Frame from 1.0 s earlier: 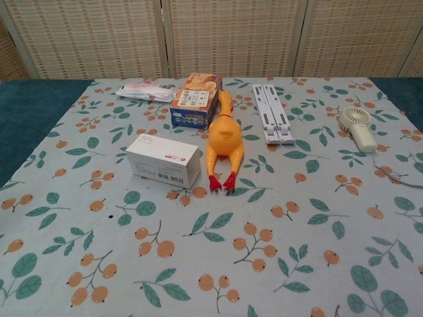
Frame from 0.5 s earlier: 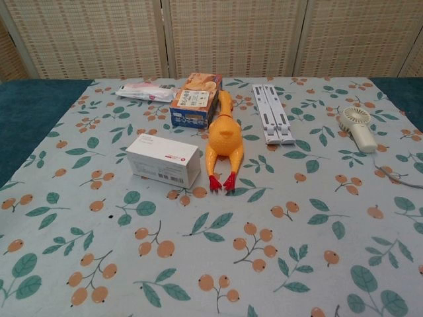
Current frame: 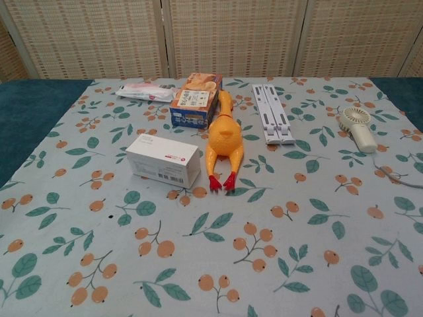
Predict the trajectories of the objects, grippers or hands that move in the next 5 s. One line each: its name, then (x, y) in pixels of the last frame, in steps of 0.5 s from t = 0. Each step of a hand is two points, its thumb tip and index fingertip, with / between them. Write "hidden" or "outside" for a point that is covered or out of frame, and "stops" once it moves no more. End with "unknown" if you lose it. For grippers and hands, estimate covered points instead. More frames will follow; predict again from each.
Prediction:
five-fingered robot hand: outside (422, 129)/(397, 115) (403, 132)/(377, 119) (399, 132)/(375, 119) (396, 135)/(373, 122) (392, 136)/(370, 124) (390, 136)/(369, 124) (386, 137)/(365, 125) (383, 138)/(362, 125) (384, 138)/(363, 125) (386, 139)/(366, 125)

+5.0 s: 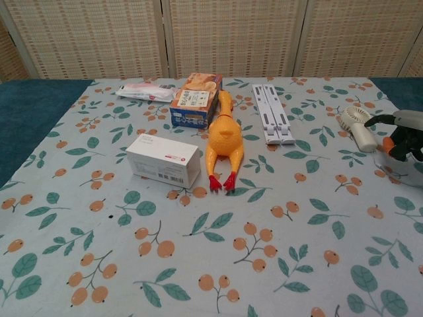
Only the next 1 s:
five-fingered robot hand: (386, 139)/(366, 125) (385, 127)/(360, 112) outside

